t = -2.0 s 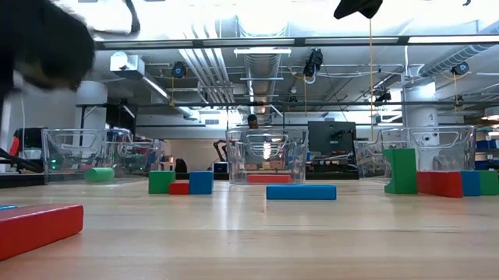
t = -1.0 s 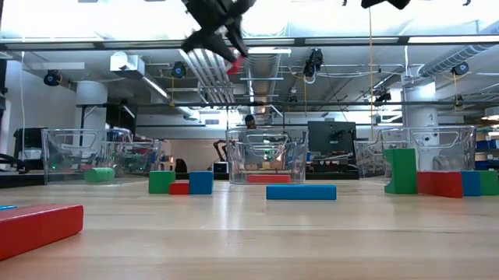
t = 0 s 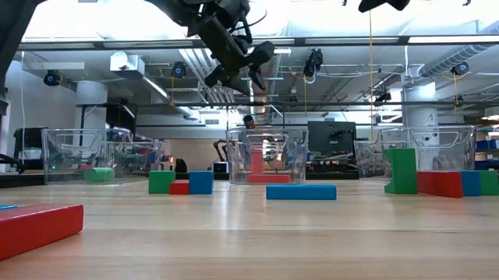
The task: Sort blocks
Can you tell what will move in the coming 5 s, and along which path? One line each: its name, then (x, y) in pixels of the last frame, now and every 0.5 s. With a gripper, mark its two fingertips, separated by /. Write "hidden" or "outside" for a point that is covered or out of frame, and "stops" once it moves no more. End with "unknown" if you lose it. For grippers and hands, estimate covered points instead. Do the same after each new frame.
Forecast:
red rectangular block: (257, 161) (266, 179) stops
long blue block: (301, 192) (301, 192) (301, 192) (301, 192) (301, 192) (300, 192) (299, 192) (298, 192) (298, 192) (299, 193) (293, 170)
left gripper: (249, 96)/(264, 89) (256, 65)/(270, 55) (191, 52)/(202, 42) (156, 37)/(164, 27) (143, 35)/(151, 26) (139, 42)/(148, 33) (140, 43)/(150, 34) (143, 42)/(151, 33) stops
right gripper: (359, 9)/(363, 12) (359, 10)/(363, 13) (330, 19)/(334, 23) (301, 53)/(305, 58) (299, 126)/(304, 129) (303, 175)/(313, 178) (300, 185)/(311, 189) (296, 187)/(305, 191) (295, 195)/(304, 202) (296, 197)/(302, 201) (289, 170)/(294, 175)

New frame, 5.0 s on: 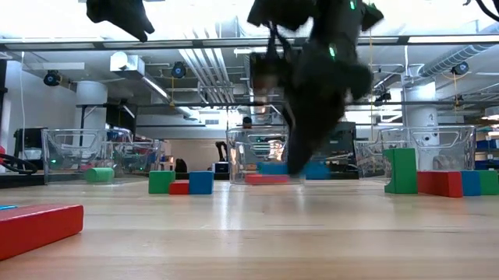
long blue block: (293, 170) (311, 141) (330, 112) (351, 106) (375, 116) (391, 135) (390, 164) (386, 177) stops
right gripper: (289, 170)/(294, 175) (308, 141)/(310, 145) (328, 111)/(326, 115) (348, 107)/(349, 109) (368, 119)/(378, 117) (381, 138)/(395, 135) (384, 147)/(398, 146) (377, 128)/(382, 129) (393, 112)/(389, 117) (448, 123)/(444, 127) (467, 129)/(463, 132)

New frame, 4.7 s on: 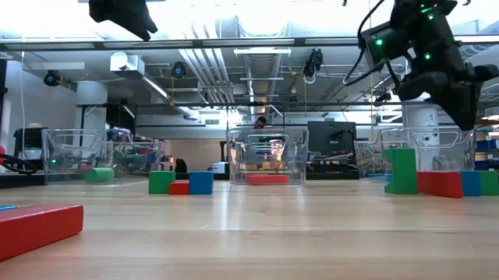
right gripper: (469, 128)/(465, 131) (466, 129)/(462, 132) (463, 131)/(459, 134) (463, 131)/(459, 134) (430, 99)/(427, 102) (410, 93)/(411, 95) (395, 95)/(401, 96) (384, 135)/(406, 134) (393, 157)/(413, 158) (395, 159)/(408, 162) (397, 159)/(403, 162)

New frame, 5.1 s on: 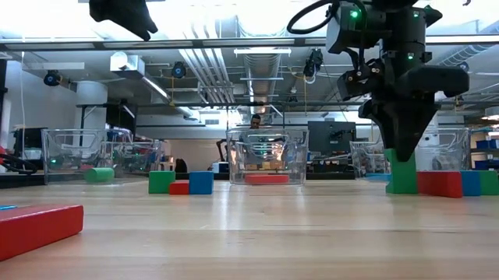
green arch block: (402, 171) (317, 83) hidden hidden hidden hidden hidden hidden hidden hidden hidden
left gripper: (148, 40)/(157, 31) (164, 27)/(168, 18) outside outside outside outside outside outside outside outside outside
right gripper: (397, 159)/(403, 162) (324, 67)/(330, 70) outside outside outside outside outside outside outside outside outside

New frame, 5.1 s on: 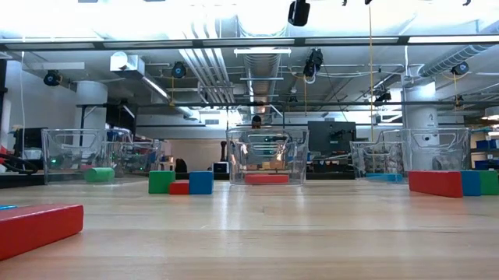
green arch block: hidden hidden hidden (136, 62) (90, 95) (85, 108) (80, 121) (86, 147) (96, 176) stops
left gripper: outside outside outside (127, 54)/(139, 54) (83, 85)/(98, 89) (78, 99)/(94, 102) (74, 112)/(89, 116) (76, 112)/(92, 116) (80, 109)/(97, 111) (128, 58)/(140, 49) (131, 50)/(139, 38)

